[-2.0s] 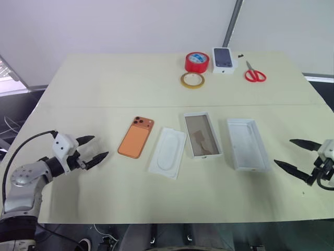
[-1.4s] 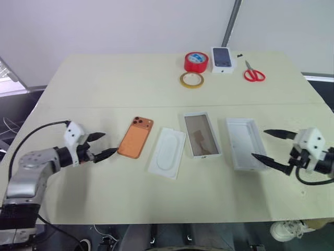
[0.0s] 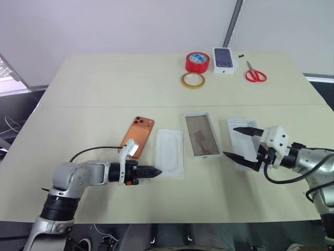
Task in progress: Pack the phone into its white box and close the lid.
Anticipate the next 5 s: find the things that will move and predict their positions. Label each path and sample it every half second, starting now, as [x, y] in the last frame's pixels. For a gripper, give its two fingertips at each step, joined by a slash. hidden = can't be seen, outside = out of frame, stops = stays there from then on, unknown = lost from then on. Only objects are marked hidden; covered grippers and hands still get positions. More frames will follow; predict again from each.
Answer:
white insert tray: [170, 153] [170, 139] [166, 126] [166, 117] [174, 119] [179, 133] [184, 141] stops
white box base: [202, 135] [202, 135] [202, 135] [198, 137] [184, 142] stops
left gripper: [162, 172]/[161, 173] [161, 159]/[160, 160] [159, 146]/[158, 147] [162, 138]/[161, 139] [168, 140]/[167, 142] [172, 151]/[171, 152] [174, 147]/[174, 148] [145, 131]/[152, 134] [119, 124]/[130, 128] [119, 127]/[127, 129] [132, 133]/[129, 134]
right gripper: [233, 129]/[223, 152] [218, 135]/[212, 158] [203, 144]/[202, 164] [195, 155]/[194, 160] [187, 155]/[187, 169] [215, 142]/[211, 161] [207, 126]/[202, 140] [182, 135]/[181, 137] [183, 142]/[183, 143] [171, 136]/[171, 137] [146, 136]/[146, 137]

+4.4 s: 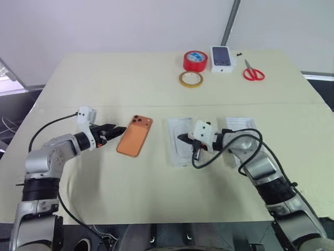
orange phone: [136, 137] [136, 137] [136, 136] [136, 134] [134, 131] [136, 130] [138, 129] [140, 128] [145, 127] [154, 124] [158, 127]
white insert tray: [184, 141] [184, 141] [184, 141] [184, 141] [184, 141] [185, 141] [186, 141] [186, 141] [182, 140] [166, 133] [166, 133]
white box base: [185, 142] [185, 142] [185, 142] [185, 142] [185, 142] [185, 142] [186, 142] [186, 142] [182, 141] [166, 134] [166, 134]
left gripper: [116, 125]/[127, 128] [131, 133]/[128, 134] [135, 136]/[130, 137] [145, 139]/[138, 140] [140, 138]/[138, 140] [141, 137]/[139, 139] [144, 135]/[143, 137] [147, 134]/[145, 136] [151, 134]/[149, 135] [161, 129]/[159, 131] [165, 132]/[163, 134]
right gripper: [177, 136]/[177, 138] [146, 135]/[146, 137] [146, 138]/[146, 139] [145, 138]/[145, 140] [145, 139]/[145, 140] [157, 146]/[157, 148] [176, 156]/[176, 160] [188, 162]/[188, 167] [183, 160]/[182, 163] [167, 150]/[166, 156] [175, 135]/[172, 156]

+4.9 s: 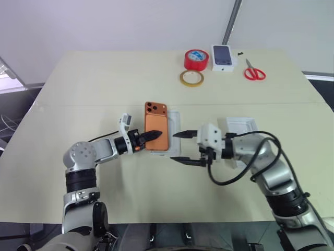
orange phone: [157, 126] [165, 130] [166, 132] [166, 133] [168, 133] [172, 134] [189, 141] [204, 148] [209, 150] [208, 150] [206, 150]
white box base: [166, 134] [166, 134] [166, 134] [166, 134] [169, 134] [172, 135] [189, 143] [204, 149] [210, 152] [208, 152] [207, 151]
white box lid with orange phone picture: [248, 145] [248, 145] [248, 145] [248, 145] [250, 145] [252, 145] [256, 147] [256, 147] [258, 146] [264, 143] [264, 141]
left gripper: [162, 132]/[161, 134] [174, 132]/[171, 134] [173, 136]/[170, 137] [166, 136]/[165, 137] [162, 136]/[161, 137] [159, 137]/[159, 138] [172, 142]/[172, 144] [186, 147]/[186, 149] [181, 143]/[183, 147] [163, 130]/[169, 140] [154, 125]/[161, 145]
right gripper: [173, 135]/[170, 157] [182, 131]/[178, 150] [181, 130]/[177, 149] [180, 130]/[175, 148] [182, 132]/[179, 144] [186, 135]/[186, 138] [204, 143]/[204, 145] [220, 150]/[220, 152] [231, 145]/[229, 149] [245, 131]/[236, 142] [249, 137]/[236, 145]

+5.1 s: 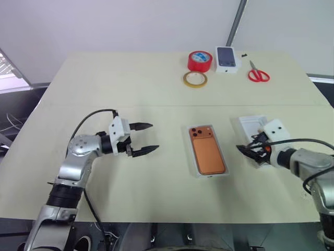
white box lid with orange phone picture: [264, 141] [261, 141] [260, 141] [258, 136] [210, 101] [184, 142] [179, 149] [186, 145] [203, 150] [204, 150] [206, 149]
left gripper: [153, 125]/[159, 146] [154, 133]/[160, 155] [160, 138]/[166, 160] [159, 137]/[166, 159] [159, 131]/[166, 152] [159, 127]/[168, 146] [162, 139]/[163, 142] [180, 144]/[180, 145] [198, 145]/[198, 147] [187, 145]/[187, 147] [189, 146]/[189, 147]
right gripper: [249, 139]/[236, 146] [240, 150]/[233, 151] [238, 151]/[236, 152] [245, 145]/[243, 146] [203, 112]/[201, 110] [184, 153]/[183, 152] [178, 155]/[177, 154] [184, 148]/[182, 146] [223, 138]/[221, 137] [228, 137]/[227, 138] [227, 140]/[226, 141]

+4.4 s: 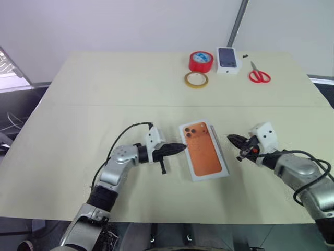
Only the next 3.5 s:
white box lid with orange phone picture: [204, 151] [206, 150] stops
left gripper: [186, 145]/[186, 147] [189, 146]/[189, 147] [191, 146]/[191, 147] [192, 143]/[192, 144] [195, 140]/[195, 141] [199, 137]/[199, 139] [180, 135]/[183, 140] [138, 126]/[149, 140]
right gripper: [228, 136]/[227, 137] [227, 139]/[226, 140] [226, 142]/[226, 143] [223, 139]/[223, 141] [218, 137]/[218, 139] [212, 136]/[212, 137] [215, 139]/[212, 145] [231, 127]/[219, 143]

